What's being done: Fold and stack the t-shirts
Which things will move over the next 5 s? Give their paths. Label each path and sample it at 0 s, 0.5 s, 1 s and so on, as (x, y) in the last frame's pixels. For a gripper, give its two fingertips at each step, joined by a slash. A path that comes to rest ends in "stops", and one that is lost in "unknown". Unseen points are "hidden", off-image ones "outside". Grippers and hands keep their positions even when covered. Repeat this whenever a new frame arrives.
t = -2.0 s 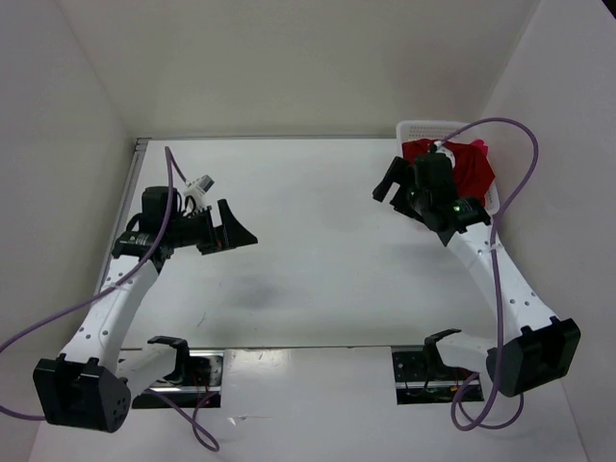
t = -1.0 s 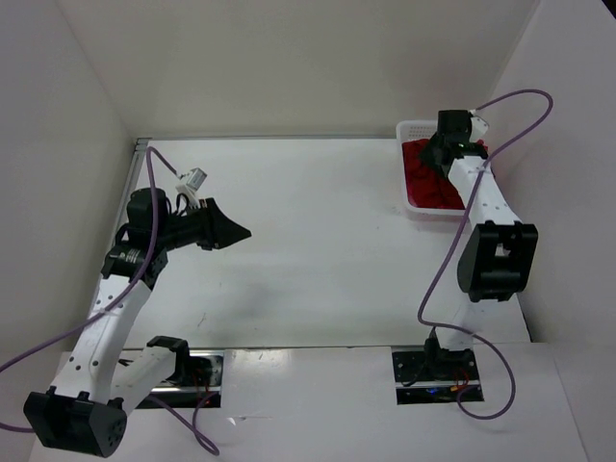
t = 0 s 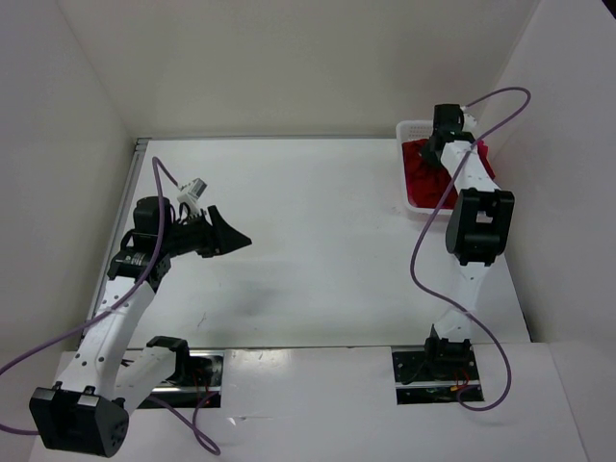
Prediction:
dark red t-shirt: (446, 175) (439, 151) (375, 169) (334, 244) (322, 274) (340, 231) (338, 239) (338, 241) (338, 241) (338, 241) (292, 220)
robot's left gripper: (240, 241)/(250, 240) (243, 232)/(252, 229) (231, 213)/(241, 206) (227, 215)/(239, 207) (255, 260)/(270, 256) (257, 276)/(275, 271) (258, 272)/(277, 265) (261, 271)/(279, 265) (268, 268)/(280, 263) (276, 263)/(277, 262) (215, 179)/(215, 179)
robot's right gripper: (429, 160)/(429, 160) (439, 87)/(439, 87) (413, 25)/(413, 25) (356, 124)/(356, 124) (363, 143)/(363, 143) (371, 100)/(383, 109) (332, 238)/(332, 238) (337, 271)/(353, 277) (328, 275)/(340, 280) (330, 264)/(330, 264) (333, 166)/(333, 166)

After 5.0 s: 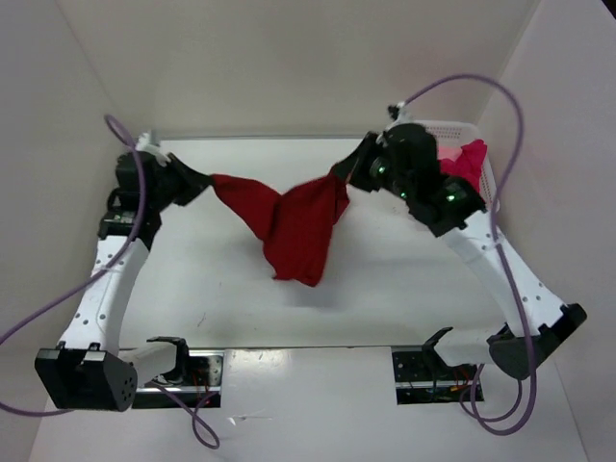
dark red t-shirt: (292, 220) (287, 204) (298, 189) (291, 154) (289, 212) (275, 190) (286, 226) (283, 213) stops
robot's left gripper: (215, 179)/(215, 179) (174, 131)/(174, 131) (192, 149)/(192, 149) (155, 126)/(155, 126) (172, 163)/(172, 163) (160, 126)/(160, 126) (191, 176)/(191, 176) (187, 175)/(204, 160) (192, 237)/(194, 234) (192, 250)/(198, 242) (193, 241)/(193, 241)
robot's right gripper: (333, 166)/(333, 166) (368, 119)/(368, 119) (332, 132)/(332, 132) (365, 144)/(365, 144) (383, 231)/(383, 231) (386, 195)/(386, 195) (391, 224)/(391, 224) (375, 172)/(384, 178) (368, 221)/(368, 221) (360, 229)/(360, 229) (358, 228)/(362, 230)

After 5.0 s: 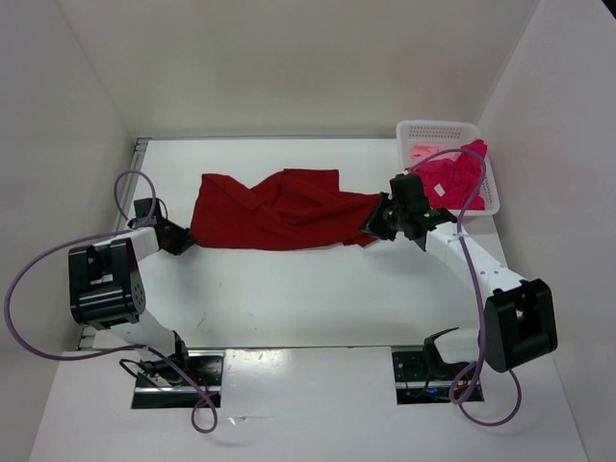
dark red t-shirt: (283, 214) (289, 208) (286, 211) (291, 210) (304, 213) (302, 218) (299, 220) (295, 220) stops
robot's left gripper: (193, 241)/(193, 241) (181, 201)/(181, 201) (194, 210)/(194, 210) (190, 197)/(190, 197) (185, 192)/(185, 192) (176, 173)/(176, 173) (182, 185)/(182, 185) (185, 193)/(185, 193) (191, 198)/(191, 198) stops
robot's right gripper: (359, 228)/(361, 229) (362, 249)/(369, 254) (356, 241)/(361, 245) (373, 221)/(373, 221) (383, 245)/(383, 245) (374, 253)/(374, 253) (368, 258)/(372, 261) (359, 258)/(367, 263) (369, 258)/(374, 261) (368, 263)/(373, 266) (368, 264)/(368, 264)

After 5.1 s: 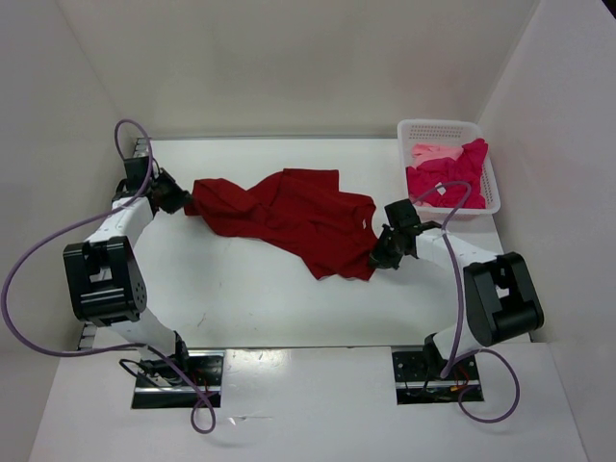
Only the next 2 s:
dark red t-shirt: (294, 220) (311, 198) (297, 184) (283, 175) (254, 153)
robot's left gripper: (193, 198)/(193, 198) (202, 170)/(202, 170) (99, 58)/(99, 58) (155, 112)/(155, 112) (128, 79)/(128, 79)
robot's right gripper: (369, 264)/(369, 264) (400, 149)/(400, 149) (523, 77)/(523, 77) (370, 51)/(370, 51) (368, 46)/(368, 46)

